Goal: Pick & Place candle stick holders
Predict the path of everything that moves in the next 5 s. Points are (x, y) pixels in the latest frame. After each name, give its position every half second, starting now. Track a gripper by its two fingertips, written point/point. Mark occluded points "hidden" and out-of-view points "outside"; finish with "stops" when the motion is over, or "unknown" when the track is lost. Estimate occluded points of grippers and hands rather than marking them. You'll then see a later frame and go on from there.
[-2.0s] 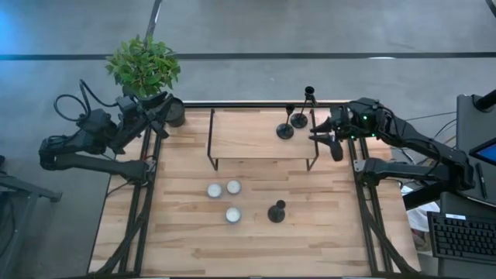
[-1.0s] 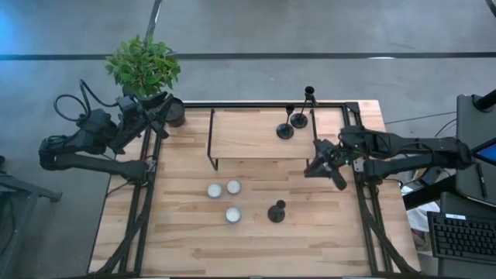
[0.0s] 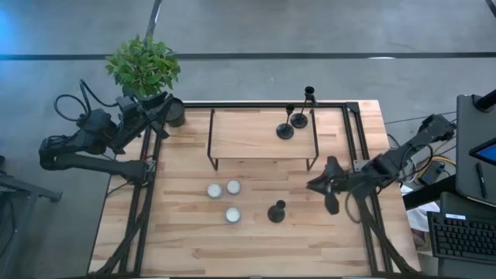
black candlestick holder: (277, 212) (277, 212) (277, 212) (277, 212) (277, 212) (277, 212) (277, 212) (277, 211) (277, 208) (285, 187) (299, 158)
robot's right gripper: (306, 187)/(307, 184) (297, 196)/(297, 194) (292, 212)/(293, 207) (286, 214)/(287, 207) (280, 211)/(281, 206) (277, 208)/(278, 204) (276, 209)/(277, 206) (276, 207)/(277, 207) (277, 205)/(277, 205) (287, 184)/(287, 184) (303, 152)/(303, 152)

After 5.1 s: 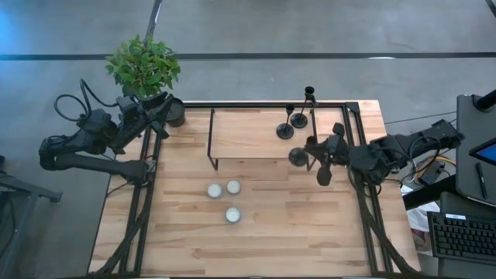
black candlestick holder: (302, 152) (301, 142) (301, 135) stops
robot's right gripper: (304, 148)/(304, 148) (300, 136)/(301, 136) (302, 130)/(303, 129) (303, 130)/(303, 130) (304, 129)/(304, 129) (304, 130)/(304, 130) (304, 131)/(305, 129) (303, 131)/(306, 127) (314, 136)/(317, 131) (324, 166)/(323, 162) (329, 180)/(329, 175)

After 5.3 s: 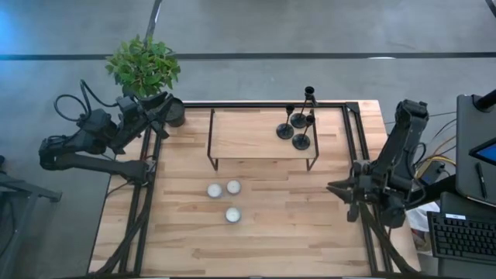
robot's left gripper: (170, 92)/(175, 97) (170, 92)/(175, 97) (170, 92)/(175, 97) (170, 92)/(175, 97) (185, 94)/(190, 100) (220, 104)/(226, 110) (213, 96)/(219, 103) (211, 126)/(214, 139) (204, 152)/(206, 171) (209, 169)/(217, 186) (224, 178)/(237, 191)

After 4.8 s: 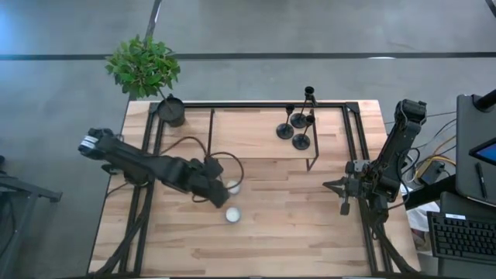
robot's left gripper: (216, 178)/(228, 191) (232, 180)/(245, 192) (231, 179)/(245, 192) (232, 181)/(245, 195) (232, 181)/(245, 196) stops

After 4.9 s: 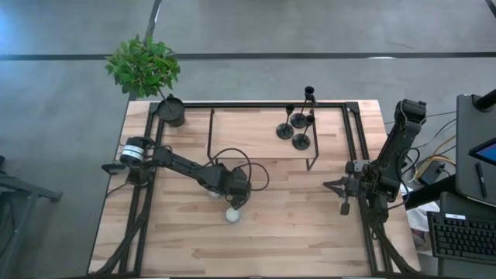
white candle in glass holder: hidden hidden hidden hidden hidden hidden hidden hidden hidden (238, 158) (236, 140)
robot's left gripper: (236, 181)/(246, 197) (237, 182)/(247, 198) (237, 183)/(247, 196) (237, 183)/(246, 195) (238, 181)/(246, 193) (237, 180)/(246, 192) (238, 177)/(246, 190) (241, 171)/(248, 185) (241, 160)/(248, 174) (241, 152)/(249, 166) (238, 133)/(246, 146)

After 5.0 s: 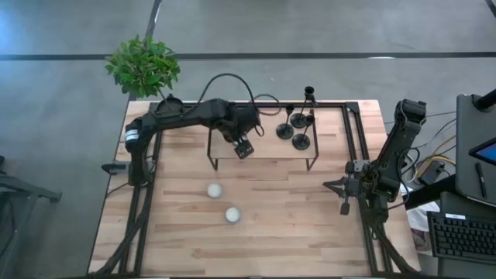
white candle in glass holder: (236, 140) (230, 122) (228, 119) stops
robot's left gripper: (238, 133)/(246, 146) (231, 115)/(239, 126) (226, 108)/(235, 118) (227, 108)/(236, 119) (227, 109)/(235, 120) (228, 110)/(236, 121) (229, 112)/(237, 123) (229, 112)/(238, 125) (229, 112)/(239, 126) (228, 109)/(238, 124) (229, 100)/(239, 116)

